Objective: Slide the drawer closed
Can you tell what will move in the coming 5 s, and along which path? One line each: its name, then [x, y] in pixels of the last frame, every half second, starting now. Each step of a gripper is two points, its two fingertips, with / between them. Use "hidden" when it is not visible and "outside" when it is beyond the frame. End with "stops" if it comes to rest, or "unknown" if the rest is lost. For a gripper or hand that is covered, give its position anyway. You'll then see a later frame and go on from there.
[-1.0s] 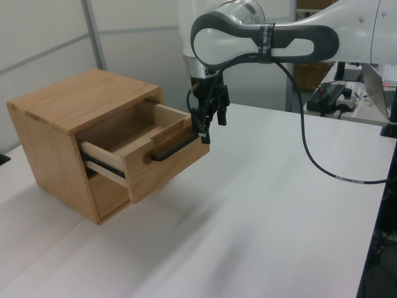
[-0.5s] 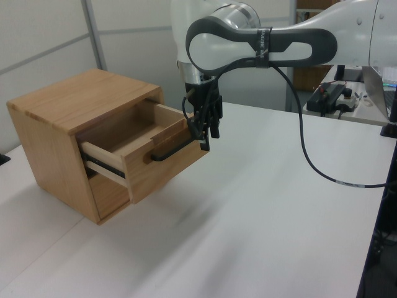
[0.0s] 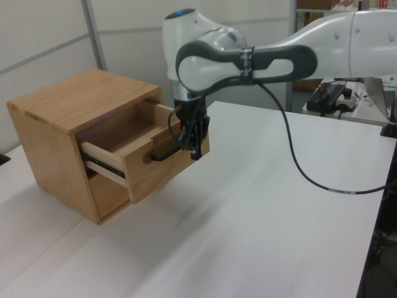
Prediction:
wooden drawer with black handle: [145, 148] [141, 146] [131, 141] [120, 135] [114, 132] stops
gripper: [198, 157]/[195, 159] [186, 157]/[186, 157] [168, 144]/[168, 144] [150, 139]/[150, 139] [143, 128]/[143, 128] [144, 129]/[143, 129] [179, 146]/[178, 146] [213, 137]/[206, 144] [223, 125]/[208, 142] stops

